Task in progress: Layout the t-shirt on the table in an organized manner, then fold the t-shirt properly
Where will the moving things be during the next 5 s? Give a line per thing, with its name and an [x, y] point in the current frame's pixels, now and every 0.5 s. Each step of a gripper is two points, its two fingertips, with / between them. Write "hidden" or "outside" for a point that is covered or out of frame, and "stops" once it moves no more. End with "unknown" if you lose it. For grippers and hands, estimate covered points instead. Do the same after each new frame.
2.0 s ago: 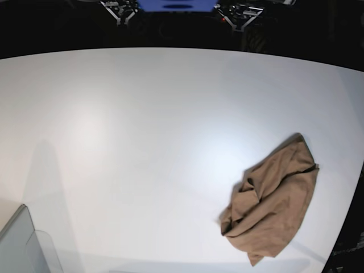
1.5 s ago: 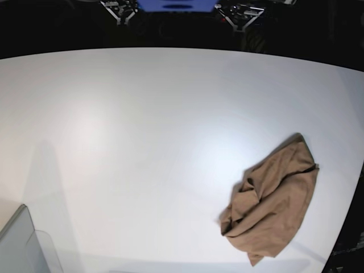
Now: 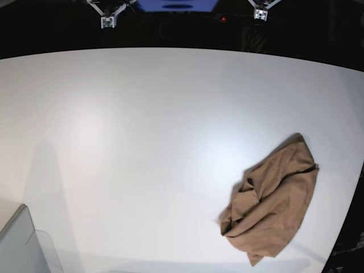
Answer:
brown t-shirt: [272, 203] [272, 203] [272, 203] [272, 203] [272, 203] [272, 203] [272, 203] [272, 203] [273, 203] [280, 195] [299, 166]
robot's left gripper: [254, 5]/[253, 5] [255, 34]/[255, 34] [282, 80]/[279, 80] [316, 127]/[278, 128] [332, 161]/[302, 172] [319, 168]/[293, 183] [318, 169]/[294, 186] [313, 176]/[294, 189] [310, 193]/[310, 193] [339, 190]/[339, 190] outside
robot's right gripper: [119, 14]/[118, 14] [97, 54]/[96, 54] [113, 98]/[108, 98] [144, 105]/[122, 108] [143, 102]/[122, 105] [144, 96]/[123, 99] [143, 96]/[122, 99] [143, 95]/[122, 98] [144, 92]/[123, 95] [171, 100]/[151, 105] [252, 104]/[233, 117]

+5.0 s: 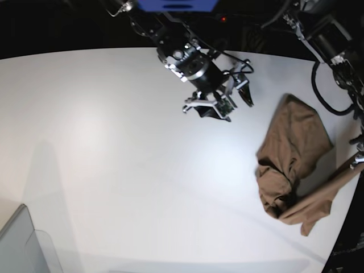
brown t-shirt: [299, 166] [305, 155] [305, 146] [304, 142] [268, 155] [213, 158] [162, 159] [152, 156] [148, 153] stops
robot's left gripper: outside outside [351, 111]/[351, 111] [321, 101]/[320, 101] [347, 113]/[346, 113] [352, 141]/[352, 141] [351, 149]/[351, 150] [295, 138]/[282, 145] [224, 161]/[207, 161] [131, 144]/[118, 130] [141, 166]/[129, 153]
robot's right gripper: [252, 104]/[233, 117] [272, 95]/[253, 108] [272, 94]/[254, 107] [272, 92]/[262, 101] [186, 151]/[184, 152] [94, 179]/[92, 179] [53, 189]/[51, 189] [36, 177]/[35, 176] [33, 148]/[33, 147] [41, 139]/[30, 131] [42, 135]/[31, 128]

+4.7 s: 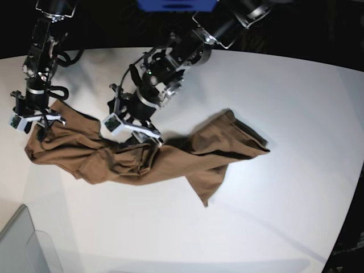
brown t-shirt: [147, 152] [147, 152] [147, 152] [144, 159] [147, 177] [159, 187] [159, 186] [159, 185] [159, 185] [159, 185] [168, 193]
robot's left gripper: [126, 141]/[115, 127] [144, 167]/[132, 154] [141, 154]/[132, 142] [123, 190]/[122, 189] [154, 272]/[153, 272] [178, 266]/[159, 261] [231, 235]/[213, 235] [276, 160]/[259, 163] [276, 130]/[260, 135] [267, 138]/[252, 143] [269, 156]/[268, 156]
robot's right gripper: [42, 138]/[30, 131] [43, 135]/[31, 128] [42, 136]/[31, 129] [42, 136]/[30, 128] [43, 127]/[31, 120] [46, 120]/[35, 113] [57, 120]/[45, 113] [57, 121]/[45, 114] [62, 125]/[50, 118] [61, 124]/[49, 118] [59, 126]/[47, 119]

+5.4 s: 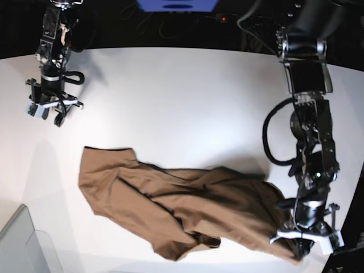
brown t-shirt: [179, 204] [185, 204] [185, 204] [185, 204] [185, 204] [181, 202] [167, 189] stops
robot's left gripper: [299, 253]/[298, 254] outside outside [314, 196]/[295, 206] [321, 166]/[304, 177] [319, 168]/[301, 179] [292, 167]/[274, 175] [269, 163]/[249, 170] [243, 175]/[230, 178] [254, 217]/[252, 217] [265, 193]/[254, 196]
robot's right gripper: [60, 123]/[47, 117] [62, 113]/[49, 107] [70, 117]/[57, 112] [110, 146]/[85, 146] [130, 147]/[106, 148] [111, 140]/[109, 140] [76, 147]/[74, 146] [79, 145]/[78, 145] [79, 143]/[78, 142] [74, 145]/[73, 145] [75, 147]/[73, 146]

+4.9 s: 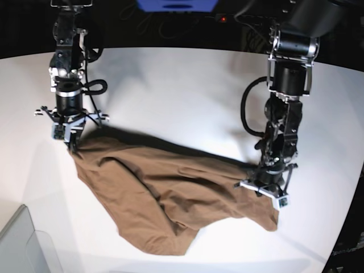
brown t-shirt: [168, 191] [168, 191] [168, 191] [168, 191] [166, 193] [161, 196] [164, 195] [165, 194] [168, 192] stops
robot's left gripper: [259, 194]/[256, 195] [286, 202]/[270, 209] [262, 163]/[246, 168] [259, 170]/[243, 174] [257, 178]/[256, 179] [274, 210]/[273, 210] [262, 189]/[261, 189] [283, 202]/[267, 210] [284, 169]/[268, 176] [281, 155]/[265, 163] [274, 158]/[270, 160]
robot's right gripper: [74, 148]/[73, 147] [76, 145]/[74, 145] [76, 145]/[74, 145] [76, 145]/[74, 144] [76, 144]/[74, 144] [68, 144]/[66, 144] [69, 149]/[67, 148] [69, 145]/[68, 145] stops

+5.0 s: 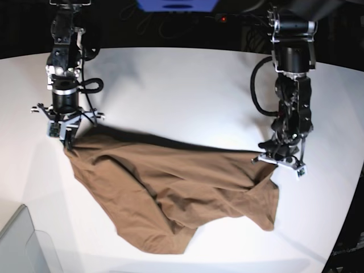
brown t-shirt: [168, 191] [164, 192] [174, 216] [170, 246] [153, 242] [176, 200] [176, 182] [182, 171] [188, 165] [187, 163] [184, 159]
robot's left gripper: [274, 158]/[270, 160] [276, 179]/[275, 180] [290, 245]/[288, 246] outside outside [297, 164]/[296, 164] [294, 137]/[293, 137] [309, 124]/[308, 124] [312, 118]/[311, 118] [312, 109]/[311, 109] [311, 111]/[310, 111]
robot's right gripper: [69, 145]/[68, 145] [68, 142]/[66, 142] [64, 198]/[63, 197] outside [42, 245]/[40, 245] [99, 143]/[97, 143] [109, 115]/[105, 115] [91, 95]/[77, 92] [103, 113]/[89, 110] [93, 125]/[81, 122] [62, 128]/[49, 123]

